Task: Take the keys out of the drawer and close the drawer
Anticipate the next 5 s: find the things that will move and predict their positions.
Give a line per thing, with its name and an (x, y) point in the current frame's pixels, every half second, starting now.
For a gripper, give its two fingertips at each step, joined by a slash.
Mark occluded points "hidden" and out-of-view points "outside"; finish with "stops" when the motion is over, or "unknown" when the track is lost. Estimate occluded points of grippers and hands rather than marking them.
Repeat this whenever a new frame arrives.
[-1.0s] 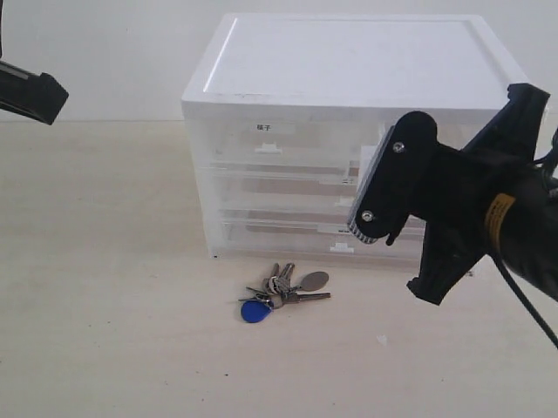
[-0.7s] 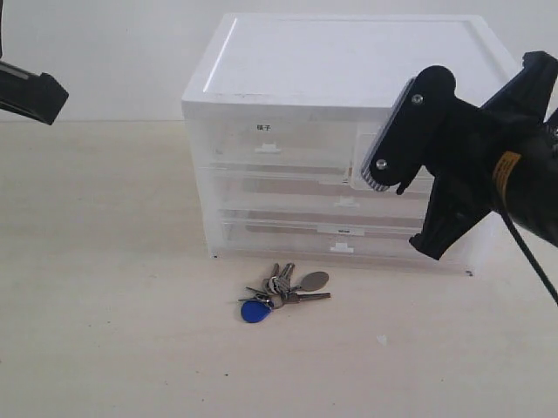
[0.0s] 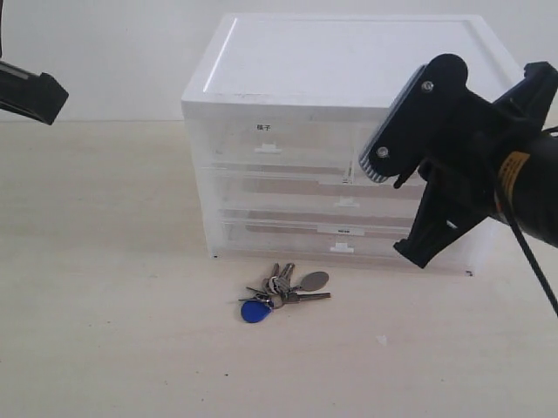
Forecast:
robot's left gripper: outside outside outside outside outside (22, 2)/(28, 4) outside outside outside outside outside
robot's right gripper: (420, 178)/(420, 178) (450, 178)/(450, 178) (428, 173)/(428, 173) (478, 24)/(478, 24) outside stops

